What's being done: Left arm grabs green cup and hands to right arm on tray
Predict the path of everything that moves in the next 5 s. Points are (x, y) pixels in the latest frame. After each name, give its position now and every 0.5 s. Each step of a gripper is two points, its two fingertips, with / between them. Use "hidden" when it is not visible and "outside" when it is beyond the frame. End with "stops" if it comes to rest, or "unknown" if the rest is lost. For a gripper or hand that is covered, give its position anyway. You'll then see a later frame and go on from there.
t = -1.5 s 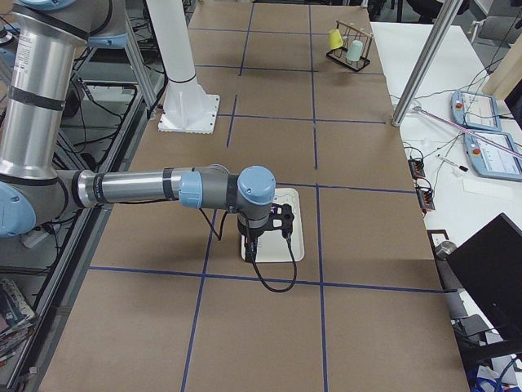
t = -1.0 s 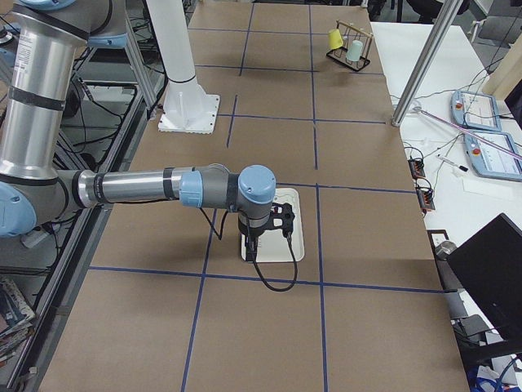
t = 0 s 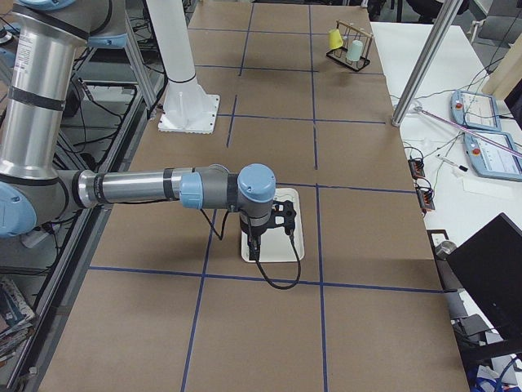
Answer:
pale green cup: (355, 51) (355, 51) (355, 51) (355, 51) (355, 51) (355, 51) (355, 51) (355, 51) (355, 40) (355, 30) (333, 41)
robot's left gripper: (288, 1)/(286, 4) (316, 14)/(317, 18) (337, 33)/(339, 40) (349, 40)/(352, 48) (353, 42)/(356, 51) (352, 46)/(355, 55) (352, 48)/(354, 57) (353, 49)/(355, 57) (356, 47)/(358, 53) (354, 30)/(356, 34) (335, 27)/(339, 30)
robot's right gripper: (253, 228)/(254, 255) (253, 228)/(254, 255) (254, 229)/(255, 256) (254, 231)/(255, 258) (254, 230)/(255, 258) (254, 229)/(254, 257) (254, 229)/(254, 256) (253, 229)/(253, 256) (253, 228)/(253, 255) (253, 223)/(254, 250) (261, 213)/(265, 239)

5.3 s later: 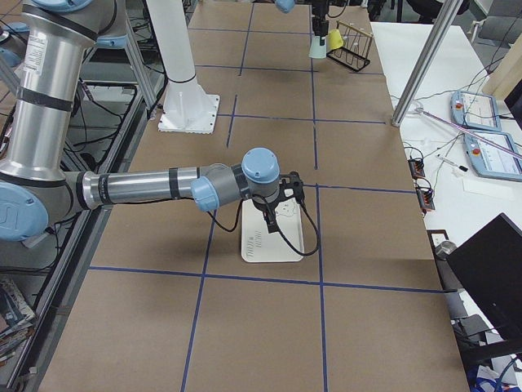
pale green cup: (318, 47) (291, 70) (272, 86) hidden hidden hidden hidden hidden hidden hidden hidden
robot's left gripper: (316, 47)/(321, 50) (289, 74)/(293, 74) (266, 88)/(269, 82) (257, 79)/(263, 68) (251, 72)/(259, 60) stops
robot's right gripper: (266, 202)/(272, 227) (271, 168)/(276, 193) (279, 118)/(279, 143) (269, 79)/(269, 105) (257, 55)/(257, 81) (254, 42)/(254, 67) (252, 41)/(251, 65) (249, 40)/(248, 64) (247, 38)/(246, 61) (247, 43)/(246, 55) (247, 47)/(246, 53)

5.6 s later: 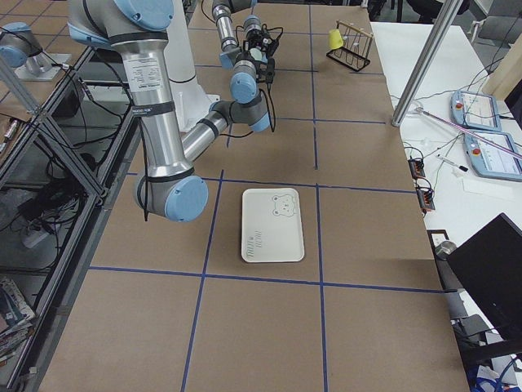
pale green cup: (256, 57) (257, 57) (275, 87) (296, 121) (304, 152) (289, 180) (274, 201) (265, 211) (263, 212) (267, 214) (269, 216)
robot's left gripper: (253, 70)/(264, 52) (264, 68)/(274, 49) (285, 73)/(293, 56) (295, 90)/(300, 84) (302, 85)/(305, 90) (305, 57)/(304, 67) (301, 41)/(299, 50) (297, 34)/(294, 43) stops
robot's right gripper: (247, 52)/(247, 53) (249, 52)/(248, 54) (265, 66)/(265, 67) (295, 108)/(295, 110) (307, 145)/(307, 147) (286, 172)/(286, 174) (268, 200)/(268, 201) (257, 205)/(257, 206) (260, 204)/(260, 205) (264, 206)/(264, 207) (263, 209)/(264, 211)

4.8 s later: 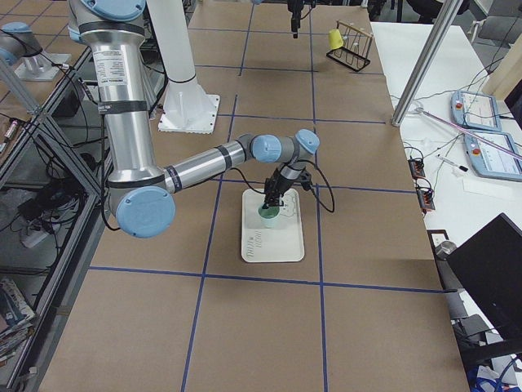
robot's left gripper: (297, 34)/(294, 43) (296, 34)/(294, 43) (295, 32)/(293, 41) (292, 19)/(288, 28) (288, 3)/(282, 10) outside/(281, 4) stops
robot's right gripper: (264, 208)/(264, 209) (265, 207)/(267, 213) (277, 190)/(282, 209) (276, 198)/(277, 222) (264, 214)/(265, 241) (262, 216)/(263, 244) (258, 218)/(258, 247) (256, 219)/(256, 247) (252, 219)/(253, 248) stops

